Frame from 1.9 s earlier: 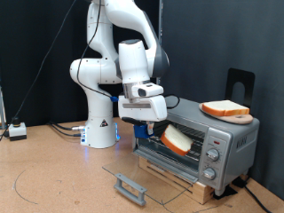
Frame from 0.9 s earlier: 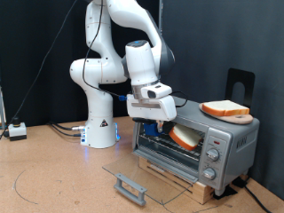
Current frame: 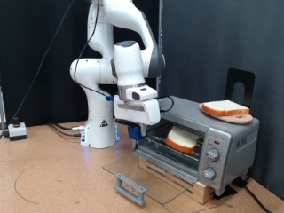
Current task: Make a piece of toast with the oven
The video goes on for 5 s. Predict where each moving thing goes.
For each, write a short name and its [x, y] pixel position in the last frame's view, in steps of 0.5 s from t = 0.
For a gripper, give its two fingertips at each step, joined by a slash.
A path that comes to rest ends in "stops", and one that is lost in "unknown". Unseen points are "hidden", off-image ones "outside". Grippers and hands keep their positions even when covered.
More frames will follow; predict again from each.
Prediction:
fork with blue grip block: [140, 131] [143, 130] [138, 131] [122, 131] [117, 120] [119, 99] [130, 90] [148, 86] [162, 81] [170, 84] [175, 93]
gripper: [142, 135]/[134, 133] [145, 134]/[138, 132] [140, 135]/[132, 133] [118, 134]/[112, 131] [119, 125]/[113, 123] [120, 100]/[116, 100] [128, 94]/[123, 93] [151, 88]/[144, 89] [166, 83]/[158, 83] [173, 85]/[166, 84] [179, 95]/[173, 94]

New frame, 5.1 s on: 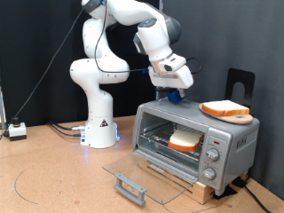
gripper: [180, 96]/[173, 95] [187, 93]/[174, 92] [185, 78]/[172, 80] [170, 84]/[159, 84] [151, 88]/[142, 87] [131, 94]/[125, 94] [120, 105]/[121, 99] [100, 120]/[112, 107] [98, 128]/[115, 112] [94, 136]/[110, 117] [88, 147]/[104, 127]

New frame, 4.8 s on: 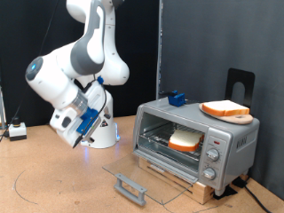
glass oven door with grey handle: [148, 177] [148, 177] [148, 177] [148, 177] [148, 175] [150, 167] [155, 159] [160, 152] [165, 145] [170, 141] [170, 141]
gripper: [93, 140]/[107, 120] [84, 160]/[100, 139] [88, 172]/[102, 152] [104, 171]/[115, 150] [106, 165]/[116, 144] [108, 151]/[116, 129] [116, 142]/[123, 120] [123, 130]/[128, 108] [130, 121]/[134, 100] [137, 118]/[141, 97] [131, 121]/[138, 101]

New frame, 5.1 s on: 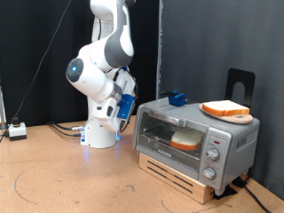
gripper: [127, 122]/[134, 101] [121, 118]/[128, 97] [112, 124]/[119, 101] [107, 129]/[115, 106] [125, 121]/[129, 95] [136, 133]/[140, 107] [144, 137]/[147, 110] [155, 153]/[159, 125] [162, 161]/[166, 133] [170, 177]/[173, 149] [178, 195]/[181, 168]

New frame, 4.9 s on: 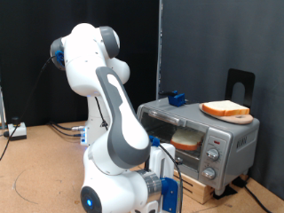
gripper: [177, 193]/[180, 165] [182, 198]/[184, 171] [191, 193]/[192, 166] [198, 189]/[199, 163] [204, 187]/[205, 162] [206, 182]/[207, 165] [206, 176]/[206, 173] [206, 177]/[206, 174] stops

